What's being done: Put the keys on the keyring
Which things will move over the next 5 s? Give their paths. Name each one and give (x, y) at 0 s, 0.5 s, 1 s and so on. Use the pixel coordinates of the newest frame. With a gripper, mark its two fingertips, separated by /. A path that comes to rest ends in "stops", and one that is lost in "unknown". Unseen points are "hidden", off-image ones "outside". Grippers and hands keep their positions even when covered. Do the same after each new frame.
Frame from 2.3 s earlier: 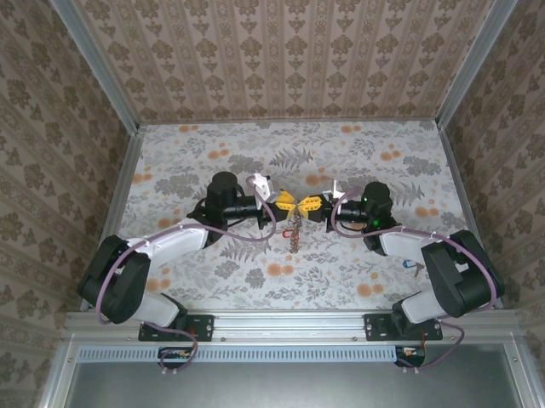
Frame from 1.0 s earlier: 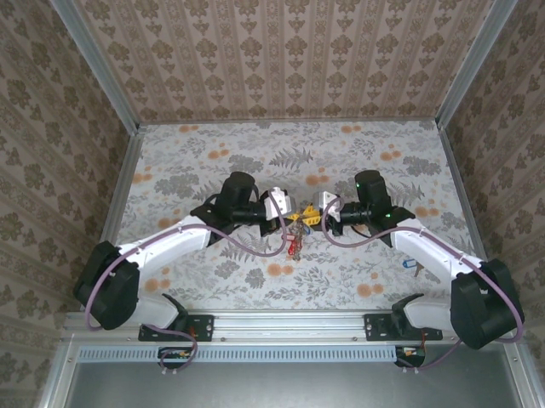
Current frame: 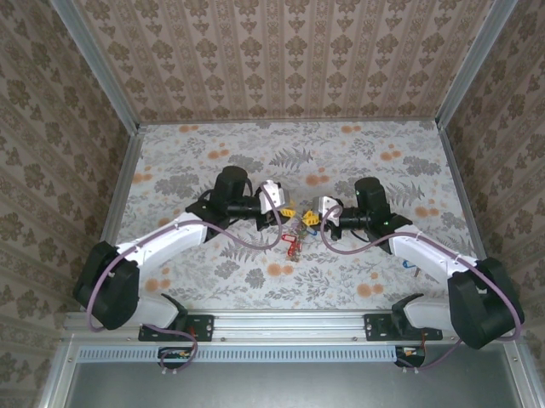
robot's left gripper: (294, 206)/(295, 213) (294, 213)/(294, 221) (299, 213)/(299, 221) (301, 215)/(302, 220) (300, 216)/(300, 221) (300, 217)/(300, 218) (299, 217)/(299, 217) (298, 213)/(298, 213) stops
robot's right gripper: (303, 220)/(303, 219) (302, 216)/(303, 216) (302, 217)/(302, 216) (302, 217)/(302, 217) (302, 217)/(302, 217) (302, 217)/(302, 217) (306, 219)/(307, 212) (368, 179)/(376, 179) (388, 212)/(396, 216) (384, 203)/(393, 208) (381, 207)/(391, 212)

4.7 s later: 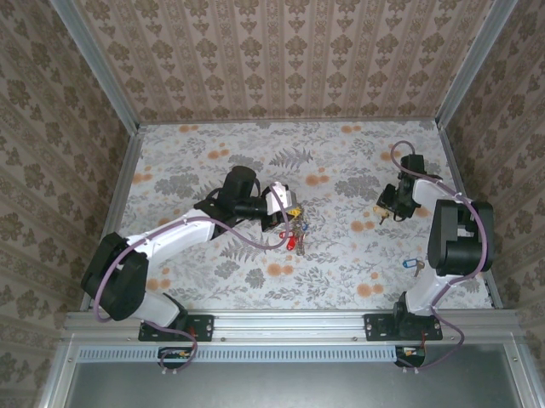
key with yellow tag: (381, 215) (381, 215) (381, 215) (378, 216) (376, 217) (373, 218) (367, 220) (363, 221) stops
robot's right gripper: (382, 205)/(391, 210) (382, 208)/(392, 213) (382, 209)/(389, 212) (380, 212)/(385, 214) (379, 214)/(383, 216) (376, 214)/(383, 217) (364, 218)/(369, 220) (367, 216)/(375, 218) (367, 215)/(378, 218) (367, 221)/(376, 227) (367, 220)/(373, 227)

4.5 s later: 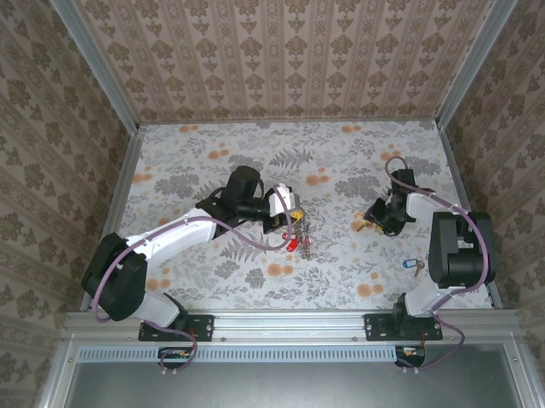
robot's right gripper: (367, 221)/(375, 227) (367, 220)/(373, 227) (367, 218)/(372, 225) (366, 218)/(371, 225) (366, 221)/(372, 229) (366, 223)/(369, 228) (366, 220)/(368, 223) (366, 213)/(369, 216) (363, 212)/(367, 216) (359, 213)/(366, 217) (362, 216)/(366, 218)

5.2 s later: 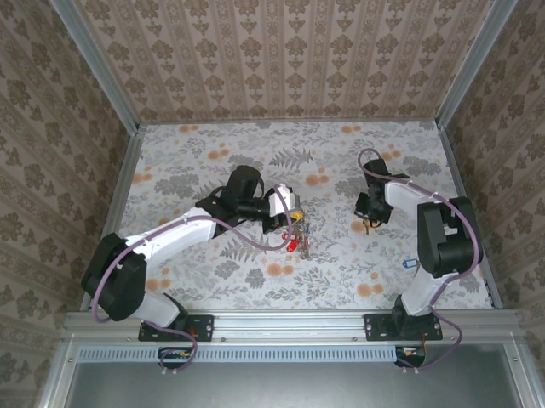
key with yellow tag: (365, 223) (366, 223) (366, 223) (366, 224) (366, 224) (366, 224) (367, 224) (367, 224) (363, 220) (344, 202) (341, 206)
robot's right gripper: (364, 217)/(366, 218) (365, 199)/(389, 210) (367, 208)/(386, 216) (362, 216)/(369, 217) (364, 221)/(371, 221) (364, 219)/(370, 219) (365, 218)/(370, 218) (368, 219)/(370, 219) (367, 216)/(367, 216) (342, 201)/(342, 201) (340, 198)/(340, 198)

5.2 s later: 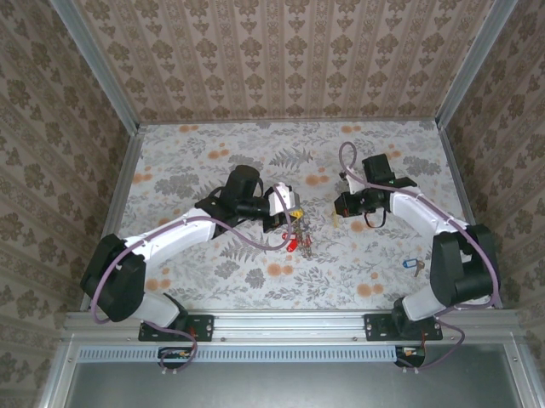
key with yellow tag: (335, 218) (333, 210) (324, 213) (315, 217) (313, 218) (312, 218) (314, 215) (317, 213) (317, 215) (314, 218) (310, 220)
robot's right gripper: (334, 209)/(335, 209) (330, 207)/(330, 207) (318, 214)/(319, 214) (311, 214)/(311, 213) (312, 211)/(313, 210) (311, 214)/(311, 214) (311, 212)/(313, 210) (316, 208)/(319, 204) (316, 218)/(317, 212) (312, 219)/(313, 213) (310, 218)/(311, 215)

